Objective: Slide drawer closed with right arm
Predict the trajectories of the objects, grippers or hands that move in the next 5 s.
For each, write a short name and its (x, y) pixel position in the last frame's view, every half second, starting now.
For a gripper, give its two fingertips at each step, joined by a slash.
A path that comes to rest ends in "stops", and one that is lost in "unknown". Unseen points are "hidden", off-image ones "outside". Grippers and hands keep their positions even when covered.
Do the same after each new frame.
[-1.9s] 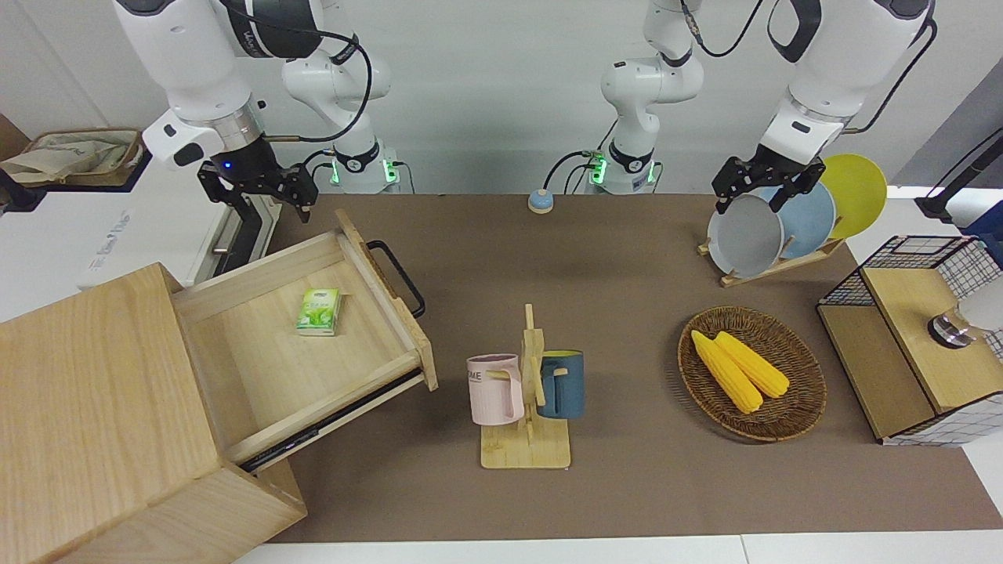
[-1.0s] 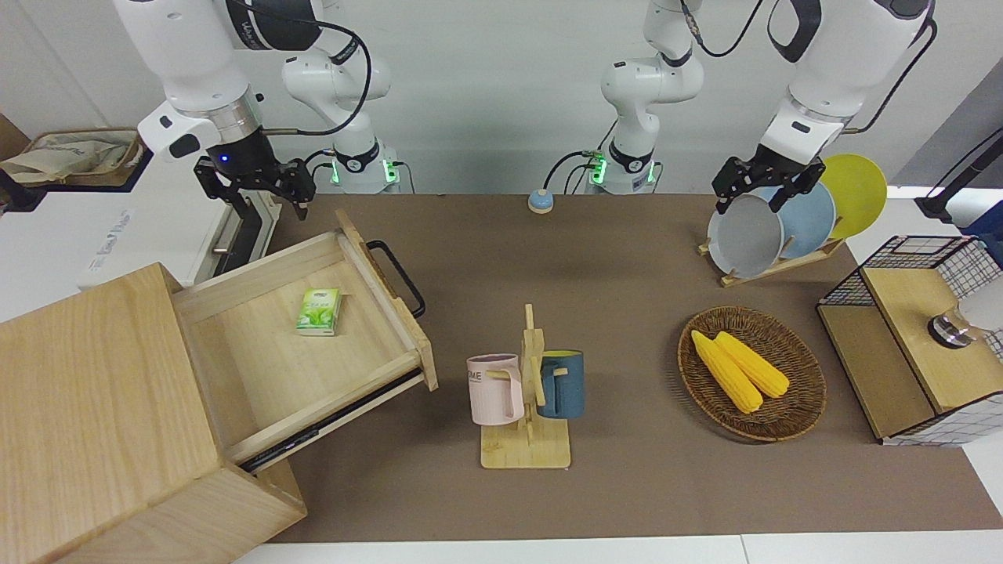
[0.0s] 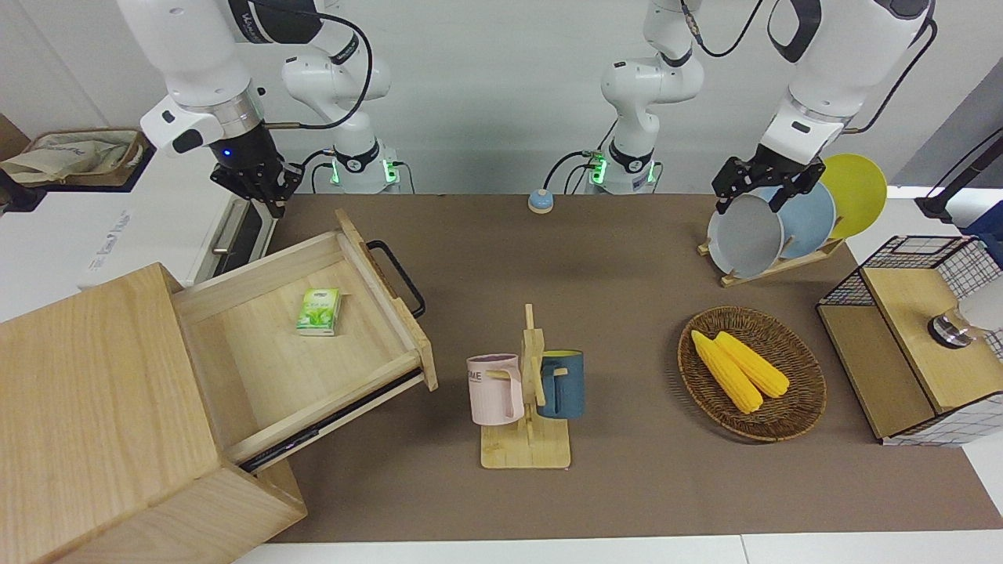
wooden drawer with black handle: (299, 338) (299, 338) (299, 338) (299, 338) (299, 338) (299, 338) (290, 343) (272, 352) (244, 365) (211, 380) (185, 393)
small green box: (318, 312) (318, 312) (318, 312) (318, 312) (318, 312) (318, 312) (308, 316) (289, 325) (261, 338) (228, 353) (208, 362)
robot's right gripper: (279, 213)/(280, 213) (286, 180)/(287, 180) (328, 160)/(329, 160) (379, 186)/(379, 186) (427, 238)/(427, 238) (435, 283)/(435, 283) (432, 308)/(432, 308) (415, 326)/(415, 326) (376, 339)/(376, 340) (346, 346)/(346, 346) (323, 355)/(323, 355)

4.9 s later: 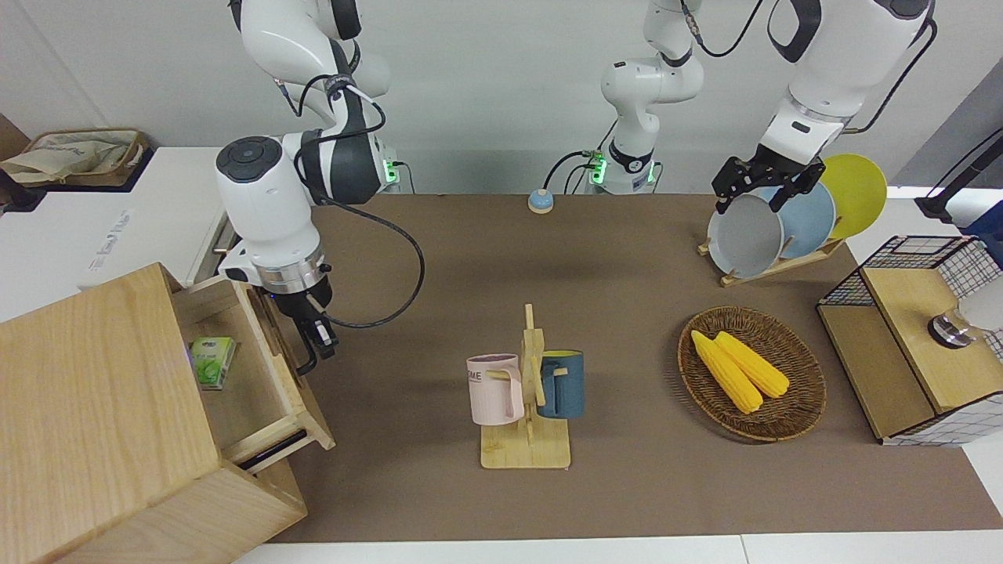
wooden drawer with black handle: (191, 390) (168, 401) (145, 412) (131, 419) stops
robot's right gripper: (326, 354)/(326, 354) (306, 357)/(306, 357) (275, 359)/(276, 360) (264, 360)/(264, 360) (259, 360)/(259, 360) (258, 359)/(259, 360) (258, 359)/(258, 360) (259, 360)/(259, 360) (324, 337)/(325, 337) (345, 292)/(346, 292) (321, 249)/(321, 250)

